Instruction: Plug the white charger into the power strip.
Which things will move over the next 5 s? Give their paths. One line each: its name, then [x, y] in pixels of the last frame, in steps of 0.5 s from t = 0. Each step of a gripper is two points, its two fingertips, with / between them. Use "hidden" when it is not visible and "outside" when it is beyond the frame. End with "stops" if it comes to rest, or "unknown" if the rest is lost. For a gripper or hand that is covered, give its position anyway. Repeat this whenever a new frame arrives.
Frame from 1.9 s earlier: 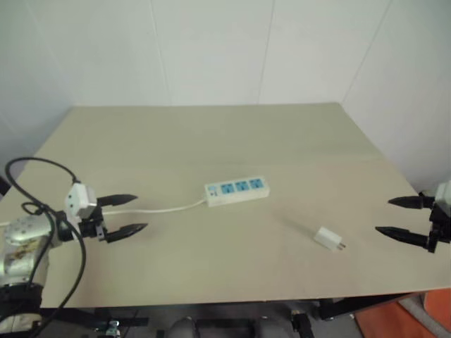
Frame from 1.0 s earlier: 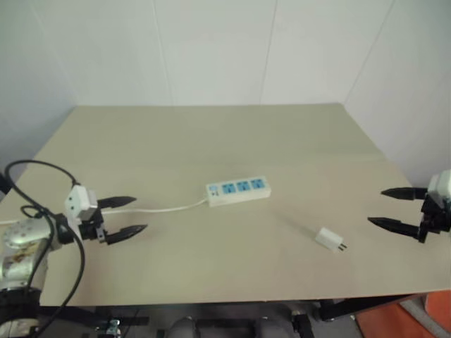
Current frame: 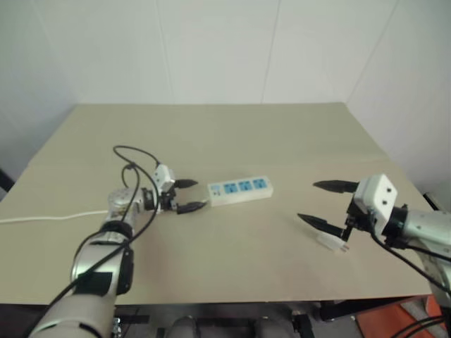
white power strip with blue sockets: [238, 192] [239, 192] [241, 192] [236, 196] [237, 202] [235, 207] [236, 208] [236, 208] [238, 207] stops
left gripper: [198, 182]/[207, 204] [202, 184]/[211, 205] [206, 186]/[214, 207] [203, 192]/[211, 213] [205, 206]/[220, 224] [201, 202]/[216, 224] [197, 207]/[213, 230] [201, 206]/[215, 228] [205, 205]/[215, 223] stops
right gripper: [313, 184]/[297, 214] [308, 189]/[291, 218] [303, 194]/[286, 222] [297, 198]/[281, 225] [286, 197]/[272, 224] [284, 198]/[271, 224] [285, 198]/[272, 226] [287, 200]/[273, 227] [288, 199]/[274, 226] stops

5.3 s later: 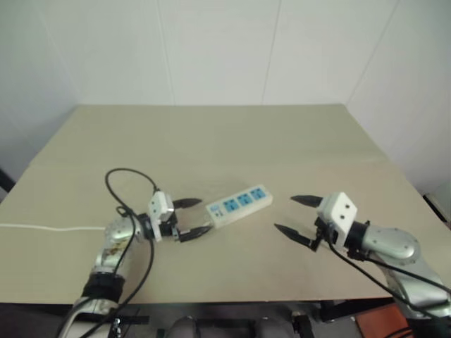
white power strip with blue sockets: [239, 206] [238, 206] [238, 205] [242, 214] [247, 234] [250, 238] [250, 239] [251, 239] [251, 240] stops
white charger: [329, 239] [329, 239] [329, 239] [329, 239] [332, 241] [336, 242] [337, 242] [338, 243] [313, 217] [268, 195] [245, 209]
left gripper: [202, 201]/[213, 227] [210, 198]/[221, 222] [213, 201]/[223, 221] [214, 206]/[221, 227] [218, 220]/[220, 245] [220, 223]/[221, 249] [221, 224]/[221, 250] [221, 224]/[222, 250] [221, 225]/[222, 251] [219, 227]/[221, 253] [218, 228]/[220, 254]
right gripper: [290, 198]/[274, 224] [289, 200]/[273, 225] [290, 200]/[273, 226] [299, 196]/[282, 221] [315, 200]/[303, 226] [317, 215]/[311, 242] [321, 222]/[315, 243] [326, 226]/[319, 242] [306, 202]/[297, 215] [265, 181]/[259, 193] [241, 197]/[239, 209]

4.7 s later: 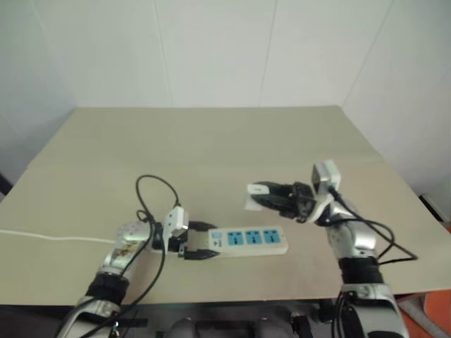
white charger: [256, 197] [237, 218] [236, 221] [235, 224] [234, 224] [233, 226] [233, 227] [233, 228] [233, 231] stops
right gripper: [252, 184]/[250, 196] [234, 206]/[232, 218] [233, 209]/[230, 221] [231, 212]/[229, 224] [231, 212]/[228, 224] [229, 214]/[227, 227] [228, 215]/[226, 227] [230, 217]/[228, 229] [229, 220]/[228, 232] [229, 220]/[227, 232] [238, 216]/[237, 235]

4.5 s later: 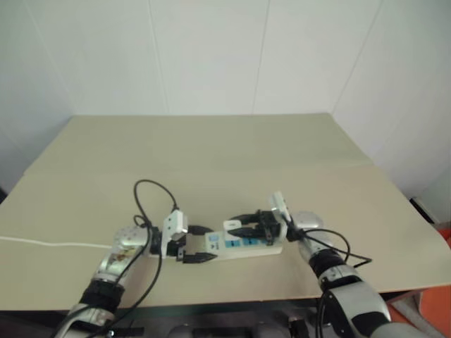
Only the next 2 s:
left gripper: [214, 231]/[218, 256] [216, 228]/[219, 255] [217, 225]/[220, 255] [185, 218]/[189, 249] [159, 217]/[164, 248]
right gripper: [229, 220]/[227, 232] [238, 216]/[237, 235] [246, 213]/[247, 239] [293, 198]/[294, 230] [331, 188]/[333, 223]

